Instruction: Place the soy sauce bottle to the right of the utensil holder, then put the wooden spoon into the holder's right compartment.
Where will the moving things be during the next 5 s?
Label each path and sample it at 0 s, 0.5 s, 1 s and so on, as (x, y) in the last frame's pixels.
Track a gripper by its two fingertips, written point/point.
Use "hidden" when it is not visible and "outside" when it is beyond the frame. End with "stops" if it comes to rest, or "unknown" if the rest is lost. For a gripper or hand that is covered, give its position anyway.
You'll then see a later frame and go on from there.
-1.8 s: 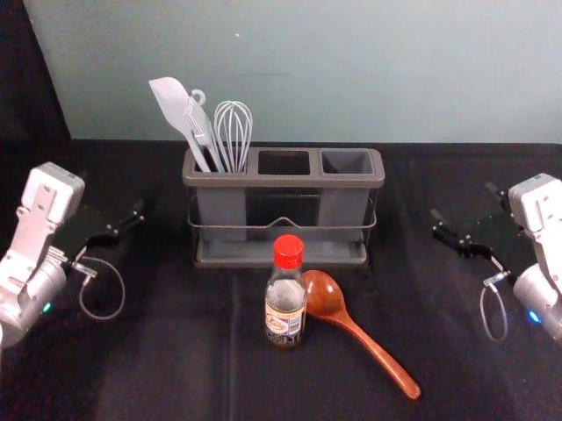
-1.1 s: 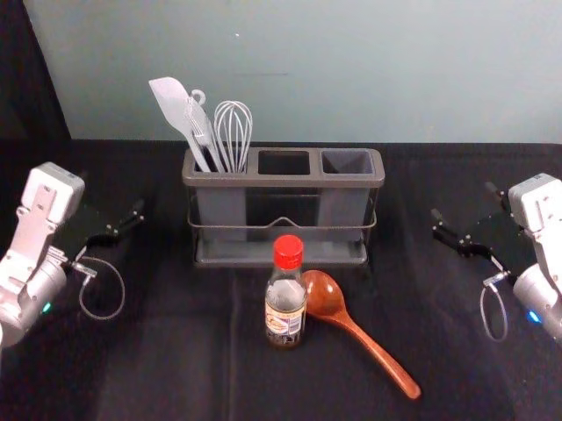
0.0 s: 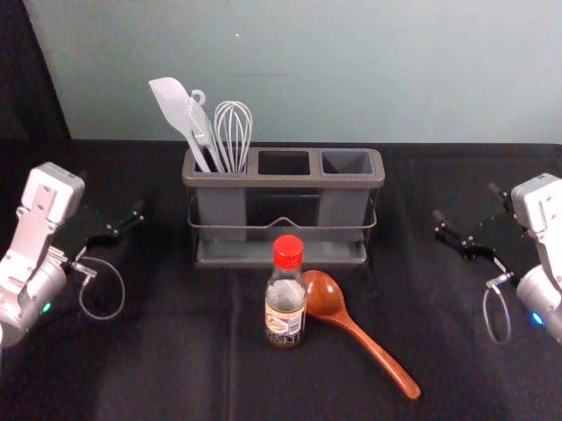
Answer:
soy sauce bottle with red cap: (286, 293) (286, 293) (286, 293) (286, 293) (286, 293) (286, 293) (286, 293) (285, 290) (306, 281) (365, 276) (410, 263)
robot's right gripper: (442, 217)/(493, 190) (426, 248)/(478, 215) (392, 274)/(445, 238) (328, 289)/(380, 249) (273, 278)/(324, 239) (255, 269)/(303, 233) (269, 261)/(295, 241) (274, 256)/(295, 240) (299, 247)/(320, 231) (366, 239)/(387, 224) (413, 225)/(435, 213)

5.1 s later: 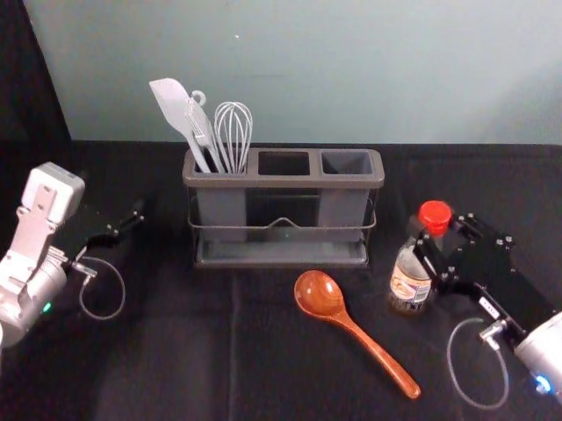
soy sauce bottle with red cap: (419, 260) (436, 240) (421, 214) (411, 207) (407, 207) stops
robot's right gripper: (419, 221)/(441, 210) (435, 203)/(455, 192) (421, 175)/(440, 165) (411, 170)/(428, 161) (407, 171)/(425, 162) (407, 165)/(438, 149) (403, 179)/(457, 152) (340, 250)/(390, 218) (307, 281)/(354, 248) (308, 280)/(355, 248) (309, 298)/(354, 268)

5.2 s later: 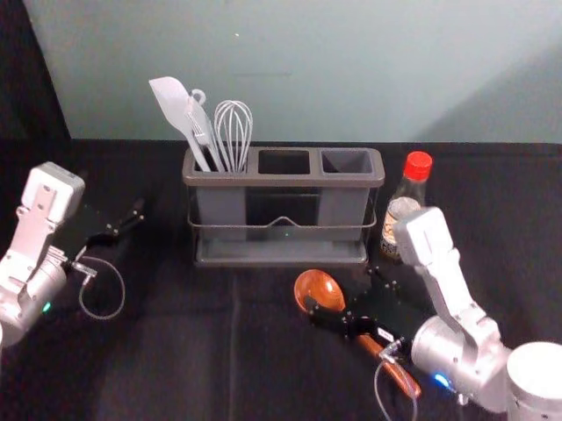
wooden spoon: (351, 328) (351, 328) (351, 328) (351, 328) (351, 328) (353, 327) (367, 316) (397, 278) (419, 236) (421, 221) (424, 207)
robot's right gripper: (311, 304)/(356, 272) (308, 307)/(351, 275) (299, 302)/(340, 272) (294, 307)/(335, 277) (294, 310)/(336, 280) (298, 308)/(333, 282) (309, 295)/(345, 267) (348, 246)/(391, 219) (375, 190)/(429, 158) stops

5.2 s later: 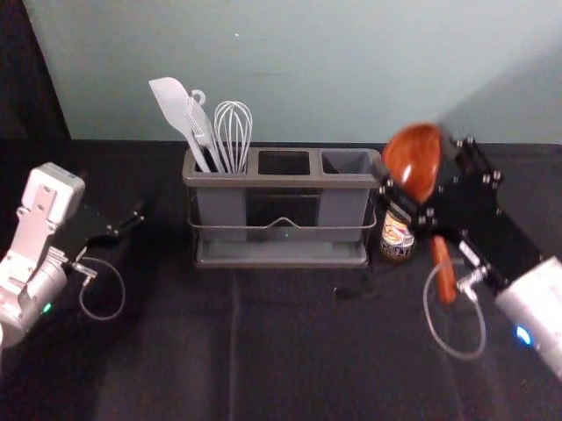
wooden spoon: (425, 202) (392, 145) (359, 89) (343, 88) (339, 122) (339, 139) (336, 160) (333, 164) stops
robot's right gripper: (380, 163)/(436, 131) (351, 69)/(403, 38) (319, 31)/(368, 5) (299, 39)/(346, 14) (304, 80)/(348, 57) (304, 98)/(347, 75) (302, 103)/(352, 76) (302, 105)/(354, 77) (304, 85)/(358, 54) (320, 29)/outside outside

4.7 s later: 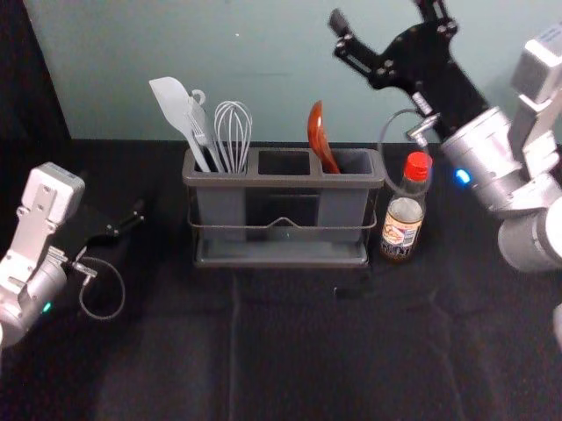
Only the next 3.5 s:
robot's right gripper: (350, 12)/outside outside (475, 81)/(537, 60) (461, 140)/(516, 122) (456, 159)/(510, 142) stops

